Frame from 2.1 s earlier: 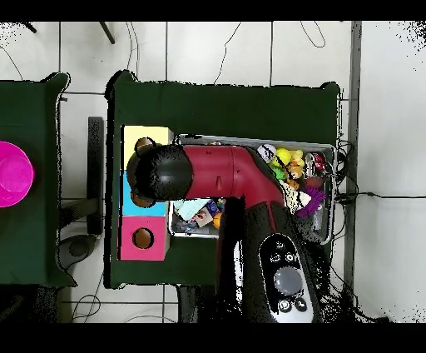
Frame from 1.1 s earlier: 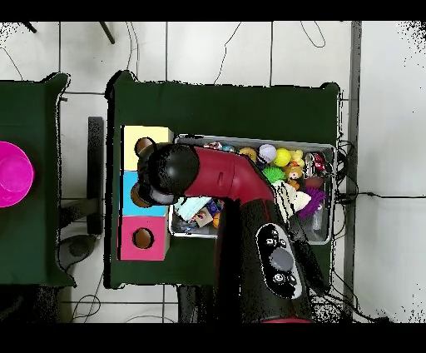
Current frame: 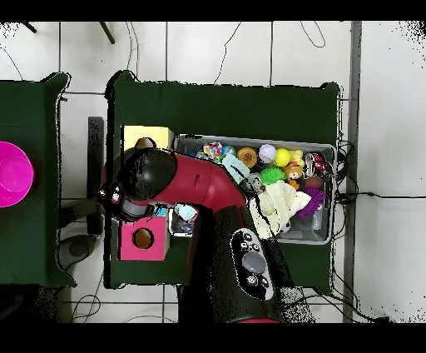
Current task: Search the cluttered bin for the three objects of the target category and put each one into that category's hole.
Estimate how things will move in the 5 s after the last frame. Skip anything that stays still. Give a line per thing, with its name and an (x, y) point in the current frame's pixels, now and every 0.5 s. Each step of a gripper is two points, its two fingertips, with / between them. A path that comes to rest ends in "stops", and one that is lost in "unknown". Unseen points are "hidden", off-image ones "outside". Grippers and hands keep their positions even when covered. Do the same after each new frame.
clear plastic-wrapped packet: hidden (127, 220) (134, 226) (132, 222) (132, 217) hidden hidden hidden hidden hidden hidden
gripper: (129, 206)/(138, 208) (134, 211)/(142, 214) (137, 217)/(145, 220) (136, 216)/(143, 218) (135, 210)/(143, 213) (138, 195)/(146, 198) (132, 198)/(139, 200) (134, 194)/(141, 196) (140, 189)/(148, 191) (145, 190)/(153, 193) (148, 190)/(155, 192)

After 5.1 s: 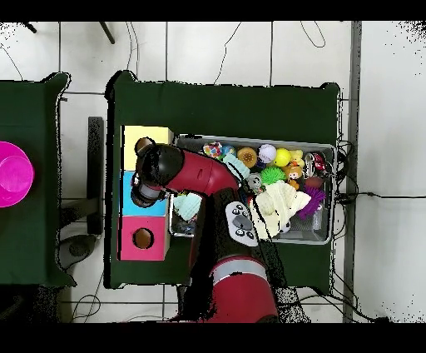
gripper: (148, 189)/(155, 192) (148, 190)/(155, 192) (147, 190)/(154, 193) (146, 190)/(153, 193) (146, 190)/(155, 193) (144, 191)/(157, 196) (149, 192)/(157, 195) (159, 193)/(159, 193) (178, 195)/(178, 195) (187, 188)/(187, 188) (197, 184)/(197, 184)

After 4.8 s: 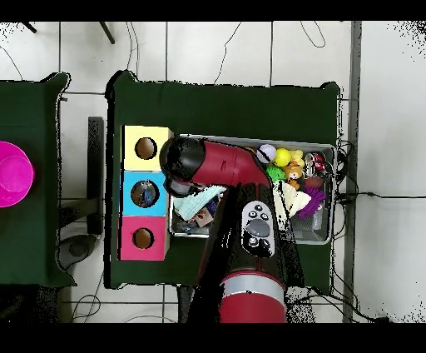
mint green cloth: (211, 189) (211, 189) (211, 189) (214, 189) (224, 186) (240, 183) (254, 179) hidden (274, 170) stops
gripper: (191, 184)/(191, 184) (207, 186)/(207, 186) (214, 189)/(216, 189) (211, 187)/(223, 190) (224, 187)/(237, 190) (246, 186)/(259, 188) (260, 180)/(273, 182) (275, 180)/(288, 181) (281, 176)/(294, 179) (270, 174)/(284, 177) (249, 175)/(262, 179)

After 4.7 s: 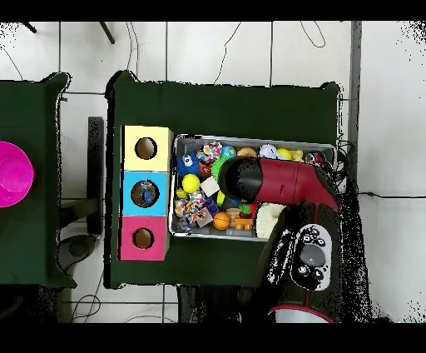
gripper: (261, 173)/(275, 177) (243, 176)/(256, 181) (227, 184)/(240, 189) (213, 191)/(226, 196) (206, 192)/(219, 198) (201, 200)/(213, 206) (196, 203)/(207, 209) (195, 202)/(206, 208) (194, 202)/(205, 207) (198, 206)/(198, 206) (202, 206)/(202, 206)

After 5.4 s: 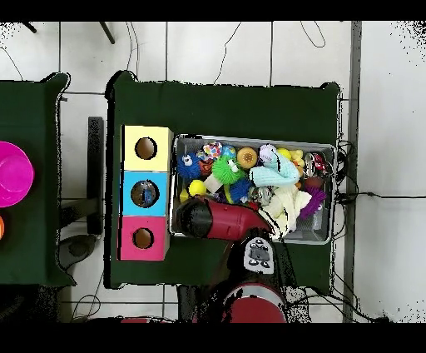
gripper: (218, 201)/(218, 201) (244, 189)/(244, 189) (267, 180)/(267, 180) (267, 178)/(267, 178) (257, 175)/(270, 178) (253, 175)/(266, 178) (241, 179)/(254, 182) (227, 182)/(240, 186) (219, 189)/(232, 193) (213, 198)/(226, 202) (207, 205)/(219, 210)

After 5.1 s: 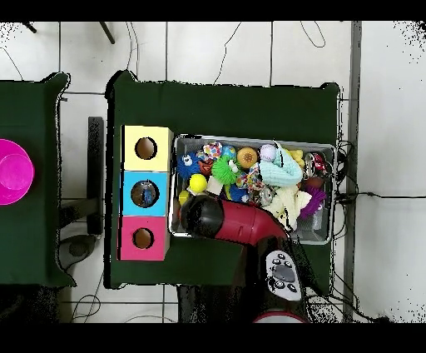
gripper: (206, 207)/(218, 212) (203, 216)/(215, 221) (199, 220)/(210, 224) (201, 215)/(213, 219) (207, 211)/(211, 212) (209, 211)/(210, 211) (204, 218)/(204, 218) (201, 227)/(201, 227) (202, 218)/(202, 218) (199, 208)/(211, 212) (200, 200)/(213, 204)

